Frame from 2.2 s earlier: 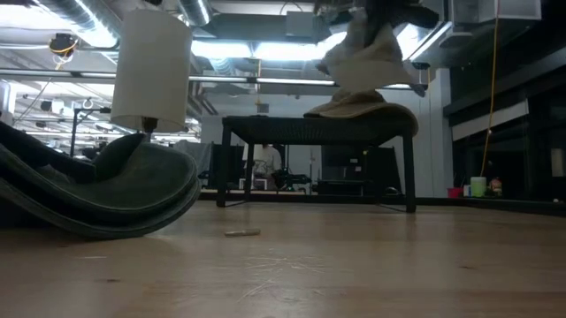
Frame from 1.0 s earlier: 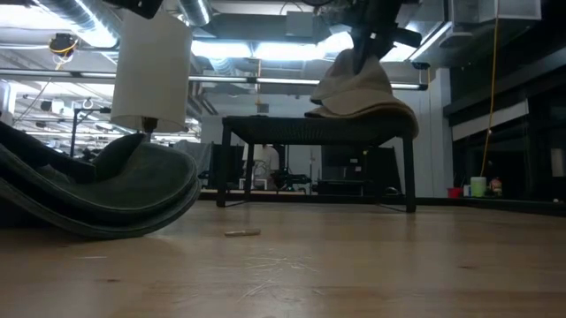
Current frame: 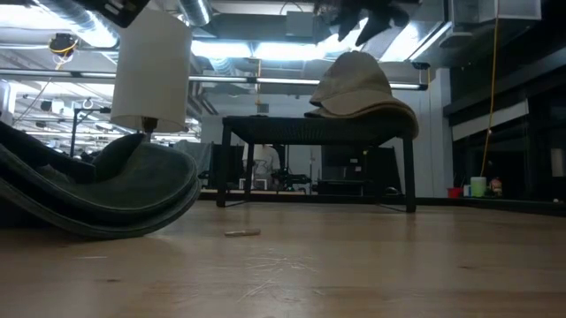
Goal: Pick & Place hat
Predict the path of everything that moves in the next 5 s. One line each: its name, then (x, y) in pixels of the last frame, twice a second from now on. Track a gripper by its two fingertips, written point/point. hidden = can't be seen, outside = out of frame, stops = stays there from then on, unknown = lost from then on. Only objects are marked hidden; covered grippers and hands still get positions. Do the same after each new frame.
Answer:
dark green baseball cap: (94, 175) (94, 175) (94, 175) (94, 175) (94, 175) (94, 175) (94, 175) (94, 175) (100, 171) (107, 164) (114, 139)
dark green baseball cap: (94, 196) (94, 196) (94, 196) (94, 196) (94, 196) (94, 196) (94, 196) (94, 196) (99, 192) (106, 188) (113, 186)
robot's left gripper: (97, 9)/outside outside outside outside outside outside (30, 106)/outside outside (10, 143)/outside (54, 138)/(50, 138) (89, 109)/(87, 109)
robot's right gripper: (339, 40)/(356, 44) (344, 61)/(345, 61) (339, 79)/(340, 79) (337, 29)/(338, 30) (331, 14)/(331, 16) outside outside/(358, 1) outside outside outside/(358, 4) (356, 2)/(354, 6)

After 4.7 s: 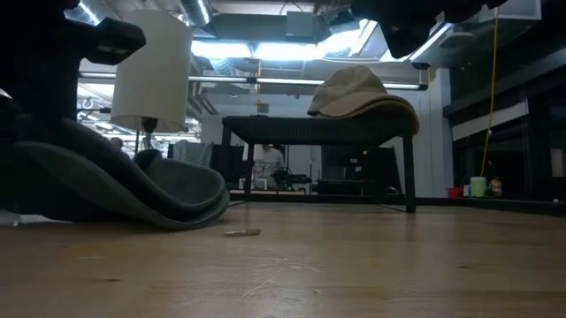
dark green baseball cap: (110, 162) (117, 124) (140, 92) (173, 66) (185, 56) (222, 44) (265, 32) (289, 11) (293, 3) (283, 3) (292, 3)
robot's left gripper: (70, 134)/(67, 135) (109, 76)/(107, 76) (153, 29)/(153, 28) outside outside outside outside outside outside/(185, 7) outside outside
robot's right gripper: (357, 3)/(354, 8) (356, 1)/(353, 5) outside outside outside outside outside outside outside outside outside

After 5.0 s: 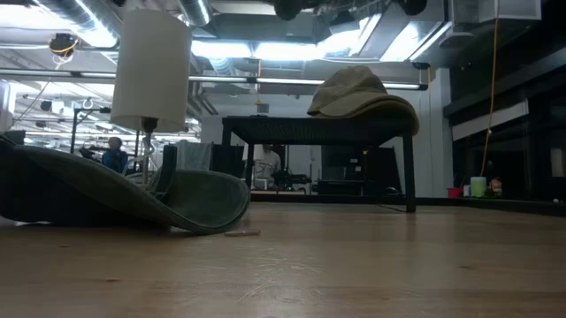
dark green baseball cap: (292, 3) (288, 2) hidden hidden (232, 4) (225, 7) (215, 13) (218, 18) (231, 21) (243, 29) (256, 54)
robot's right gripper: outside outside outside outside outside outside outside outside outside (249, 9)/(249, 10) (272, 45)/(273, 46)

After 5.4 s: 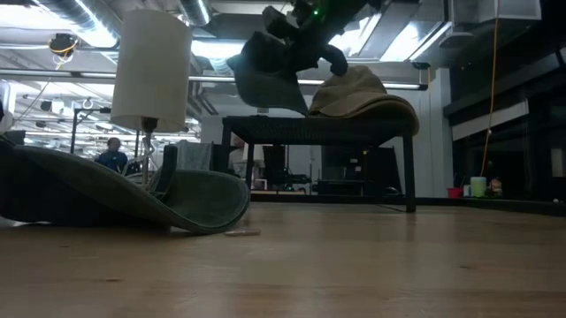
beige baseball cap: (362, 93) (367, 96) (373, 99) stops
tan baseball cap: (365, 106) (371, 110) (377, 115) stops
dark green baseball cap: (267, 74) (270, 87) (274, 100) stops
dark green baseball cap: (118, 187) (118, 187) (118, 187) (118, 187) (118, 187) (118, 187) (118, 187) (118, 187) (118, 151) (119, 107) (119, 62)
robot's left gripper: outside outside outside outside outside outside outside (19, 27)/outside (69, 151)/(25, 164) (87, 186)/(84, 188) outside
robot's right gripper: (280, 73)/(281, 73) (285, 88)/(288, 89) (280, 85)/(292, 89) (262, 51)/(277, 60) (244, 17)/(251, 36) outside outside/(230, 8) outside/(226, 9) outside/(210, 26) outside/(212, 23) outside/(207, 13)

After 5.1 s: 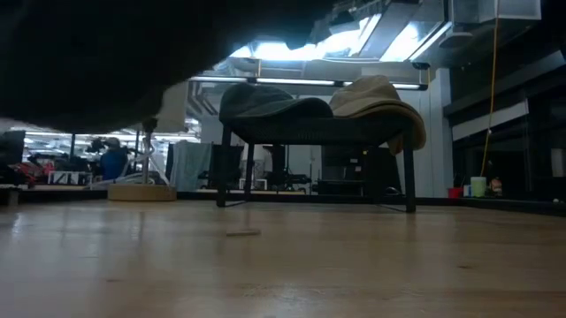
dark green baseball cap: (119, 53) (153, 26) (169, 29) (171, 51) (187, 34) (203, 18) (209, 13) (215, 7) (195, 8) (158, 12) (208, 20)
robot's right gripper: outside/(210, 18) outside outside outside outside outside outside outside outside outside/(312, 14) outside

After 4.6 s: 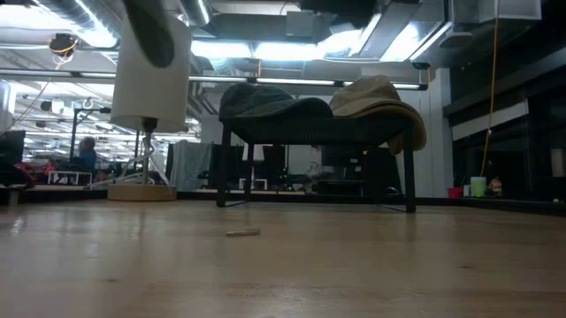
dark green baseball cap: (150, 13) (223, 22) (230, 24) (238, 24) (249, 27) (249, 22) (244, 16) (250, 15) (259, 12) (264, 19) (268, 19)
robot's right gripper: outside/(301, 9) outside outside outside outside outside outside outside outside (272, 10)/(273, 10) (280, 10)/(281, 10)

